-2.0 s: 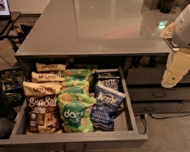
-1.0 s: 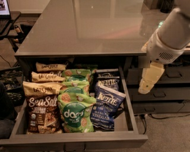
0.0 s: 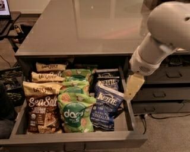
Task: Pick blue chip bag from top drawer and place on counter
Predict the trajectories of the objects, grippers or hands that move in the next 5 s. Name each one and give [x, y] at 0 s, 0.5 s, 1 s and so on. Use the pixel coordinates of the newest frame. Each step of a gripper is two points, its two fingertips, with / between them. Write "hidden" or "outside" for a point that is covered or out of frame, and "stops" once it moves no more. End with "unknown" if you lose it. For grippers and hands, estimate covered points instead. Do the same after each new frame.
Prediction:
robot gripper: [127, 99]/[129, 87] [117, 108]/[118, 95] [114, 112]/[116, 98] [111, 112]/[114, 99] [108, 110]/[111, 97] [107, 110]/[110, 97] [106, 110]/[109, 97] [107, 110]/[109, 98] [109, 110]/[110, 100] [110, 110]/[111, 102] [111, 108]/[112, 105]

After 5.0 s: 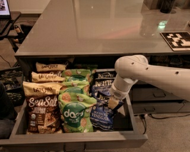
blue Kettle chip bag: [105, 111] [106, 109] [109, 106] [112, 100] [113, 98] [112, 84] [110, 73] [111, 68] [111, 63] [109, 50] [107, 38]
robot gripper: [111, 108]/[112, 105] [113, 106]/[113, 104] [117, 103]/[117, 102] [119, 97]/[120, 95] [120, 95]/[121, 93] [121, 80]/[121, 78] [118, 68]/[119, 66] [118, 63]/[119, 61] [118, 59]/[119, 57] [117, 46]/[117, 44] [115, 33]/[115, 31]

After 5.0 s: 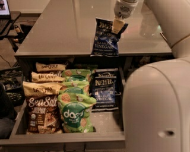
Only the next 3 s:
blue Kettle chip bag: [107, 38] [103, 34] [99, 31] [94, 30] [90, 35] [88, 34] [88, 33]
robot gripper: [115, 33]/[115, 31] [110, 29]/[110, 28] [105, 26]/[105, 24] [100, 25]/[100, 24] [95, 29]/[96, 28] [94, 28]/[95, 27] [93, 28]/[94, 26]

